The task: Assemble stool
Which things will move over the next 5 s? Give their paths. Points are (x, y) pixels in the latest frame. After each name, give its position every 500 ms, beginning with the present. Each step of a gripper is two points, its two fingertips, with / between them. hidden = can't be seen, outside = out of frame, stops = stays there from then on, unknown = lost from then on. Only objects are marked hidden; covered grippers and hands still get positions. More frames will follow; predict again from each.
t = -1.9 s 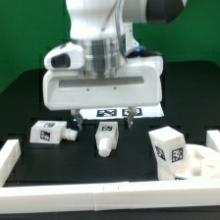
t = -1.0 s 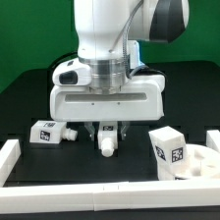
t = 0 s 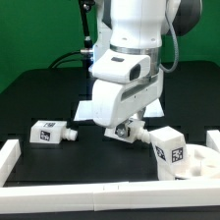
white stool leg: (127, 131) (134, 131) (129, 132) (120, 134) (117, 136) stops
gripper: (126, 136)/(134, 129) (132, 137)/(132, 129) (140, 137)/(133, 129) (129, 137)/(115, 131) (131, 138)/(108, 129) (124, 122)/(104, 107) (114, 122)/(107, 107) (97, 116)/(109, 102) (90, 113)/(119, 107) (92, 111)/(125, 110) (92, 112)/(126, 115)

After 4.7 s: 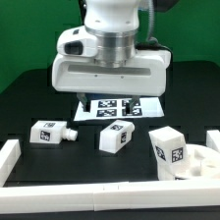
white stool leg: (116, 136) (116, 136) (116, 136) (116, 136) (116, 136) (116, 136) (116, 136) (116, 136) (117, 133) (116, 120) (123, 108)
gripper: (90, 112)/(124, 113) (93, 112)/(127, 115) (93, 111)/(125, 113) (91, 114)/(123, 118) (92, 124)/(121, 130) (92, 124)/(120, 132) (95, 125)/(121, 134) (100, 134)/(125, 146) (105, 137)/(118, 143) (101, 109)/(116, 114) (124, 99)/(141, 102)

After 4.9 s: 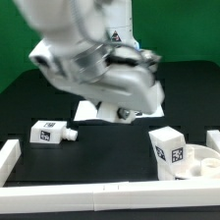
white stool leg: (116, 109) (149, 104) (187, 103) (191, 103) (190, 113) (204, 116) (217, 130) (213, 130) (214, 137) (216, 143) (216, 143)
gripper: (110, 108)/(126, 113) (139, 93)/(158, 96) (175, 96)/(196, 98) (178, 94)/(202, 94) (179, 103)/(203, 104) (192, 107)/(217, 107) (208, 120)/outside (205, 120)/outside (206, 127)/outside (208, 132)/outside (209, 134)/outside

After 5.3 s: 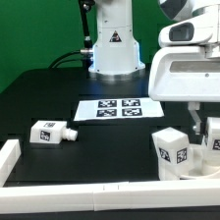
white stool leg: (217, 144) (217, 142) (216, 142) (215, 142) (214, 142) (212, 142) (210, 142) (208, 142) (202, 142) stops
white stool leg: (172, 153) (172, 153) (172, 152) (172, 152) (172, 152) (171, 151) (168, 150) (166, 149) (164, 150) stops
gripper: (209, 134)/outside (193, 127)/outside (199, 131)/outside (198, 134)/outside (206, 134)/outside (205, 133)/(218, 141) (206, 133)/(211, 141) (217, 134)/(212, 141) (208, 113)/outside (201, 108)/outside (188, 111)/outside

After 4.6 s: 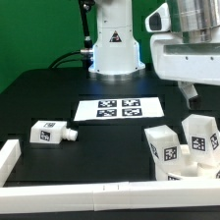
white stool leg: (202, 142) (202, 142) (202, 142) (203, 142) (203, 142) (205, 142) (207, 143) (210, 144) (213, 145) (213, 147) (213, 148)
gripper: (198, 109)/outside (187, 111)/outside (192, 119)/outside (185, 124)/(215, 113) (192, 139)/outside (196, 136)/(217, 133) (195, 136)/(218, 138) (200, 135)/(218, 139) (211, 135)/(218, 142) (218, 135)/(215, 142) (211, 128)/outside

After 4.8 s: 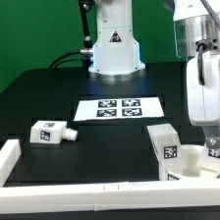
white stool leg: (213, 148) (212, 148) (212, 148) (212, 148) (212, 148) (213, 149) (214, 150) (215, 151) (212, 151) (209, 150) (207, 149)
gripper: (218, 133)/(215, 144) (205, 127)/outside (200, 125)/outside (198, 126)/outside (201, 129)/outside (201, 138)/outside (203, 145)/outside (209, 142)/outside (203, 138)/outside (201, 137)/(218, 145) (211, 137)/(214, 145)

